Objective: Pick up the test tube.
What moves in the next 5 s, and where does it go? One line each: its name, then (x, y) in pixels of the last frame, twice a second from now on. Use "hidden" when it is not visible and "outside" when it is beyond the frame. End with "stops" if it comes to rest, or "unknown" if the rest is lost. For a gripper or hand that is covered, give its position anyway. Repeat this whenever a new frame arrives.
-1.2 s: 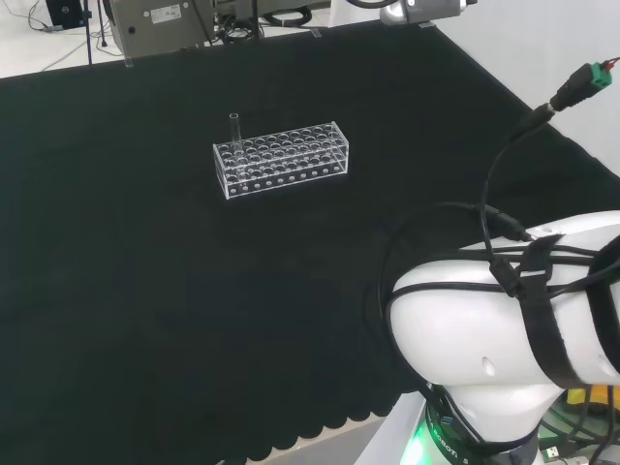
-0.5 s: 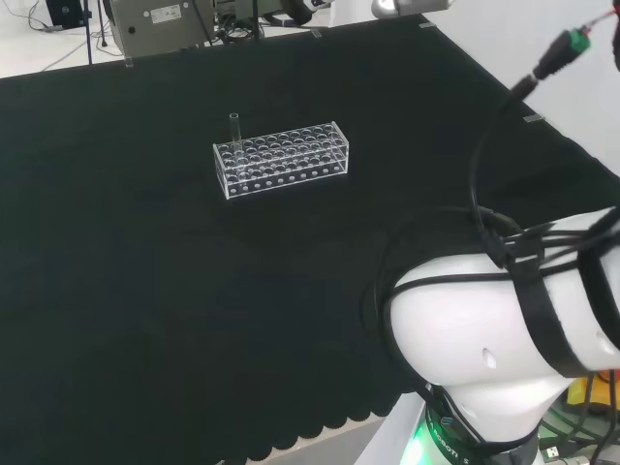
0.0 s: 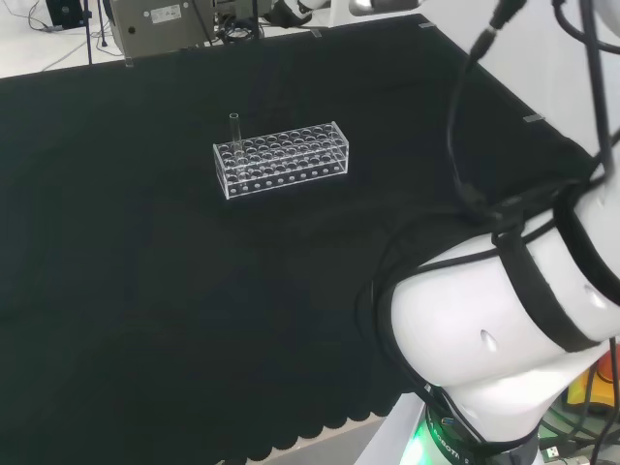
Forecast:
robot's hand: outside outside (239, 9) (225, 32) (216, 67) (215, 88) (217, 113) (221, 121) (224, 127) (222, 123) (218, 116)

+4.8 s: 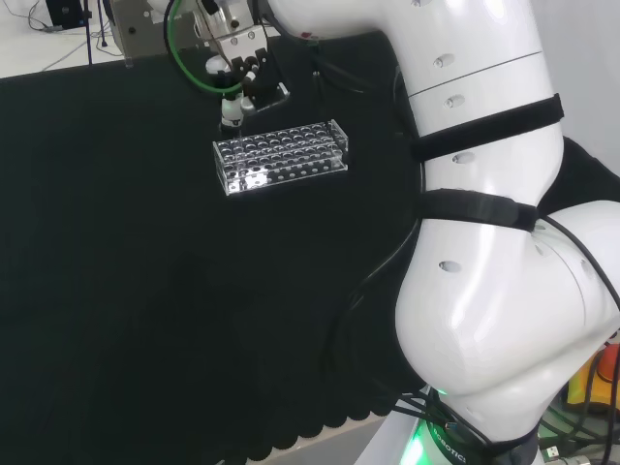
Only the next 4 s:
clear glass test tube: (238, 147) (240, 144) (241, 136) (242, 127) (238, 100) (234, 73) (236, 58) (242, 57) (247, 58)
robot's hand: (222, 125) (220, 120) (226, 117) (228, 104) (218, 78) (212, 47) (213, 23) (221, 24) (221, 24)

